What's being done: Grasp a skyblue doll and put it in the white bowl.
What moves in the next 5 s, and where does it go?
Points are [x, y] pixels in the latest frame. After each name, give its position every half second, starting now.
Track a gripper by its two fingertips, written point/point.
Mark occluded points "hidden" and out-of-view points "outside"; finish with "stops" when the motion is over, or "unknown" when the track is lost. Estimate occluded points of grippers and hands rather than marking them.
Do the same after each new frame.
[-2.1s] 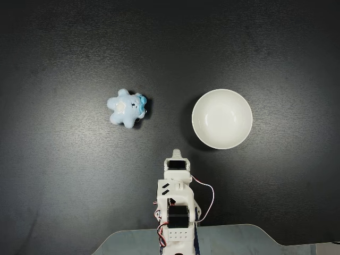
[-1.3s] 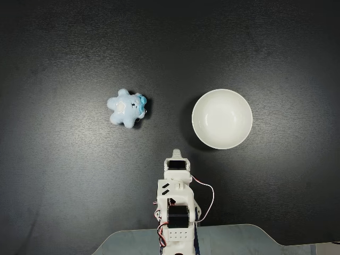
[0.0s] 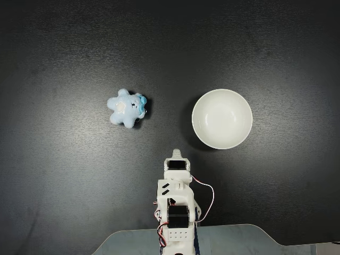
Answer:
white robot gripper: [177, 150]/[177, 152] [177, 150]/[177, 152] [176, 147]/[176, 150] [176, 124]/[176, 127] [176, 101]/[176, 105] [174, 98]/[174, 101] [137, 106]/[138, 110] [124, 103]/[132, 117] [115, 93]/[136, 129] [115, 99]/[136, 135] [95, 94]/[124, 135]

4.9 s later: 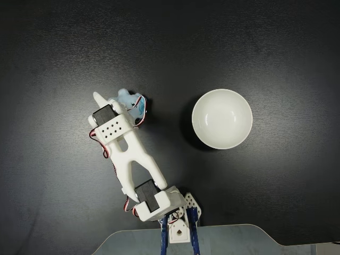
sky-blue plush doll: [126, 108] [126, 108] [126, 107] [126, 107] [126, 106] [127, 107] [130, 110] [121, 99] [167, 87] [230, 98] [236, 108]
white robot gripper: [95, 93]/[124, 134] [93, 96]/[123, 135] [99, 86]/[127, 129] [112, 84]/[133, 127] [116, 82]/[135, 125] [119, 86]/[135, 123] [126, 102]/[134, 121] [121, 94]/[126, 106] [170, 81]/[171, 92] [237, 93]/[231, 103] [242, 104]/[236, 114]

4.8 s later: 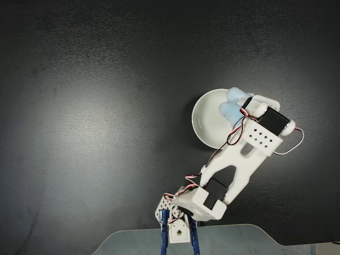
sky-blue plush doll: [242, 110] [226, 105] [229, 113] [231, 120] [232, 123] stops
white robot gripper: [249, 106]/[242, 115] [233, 100]/[228, 111] [237, 91]/[227, 112] [241, 81]/[227, 113] [232, 95]/[218, 128] [213, 125]/[204, 153] [194, 156]/[190, 178] [183, 140]/[182, 157] [176, 131]/[176, 143] [176, 146]/[176, 150] [176, 149]/[176, 151]

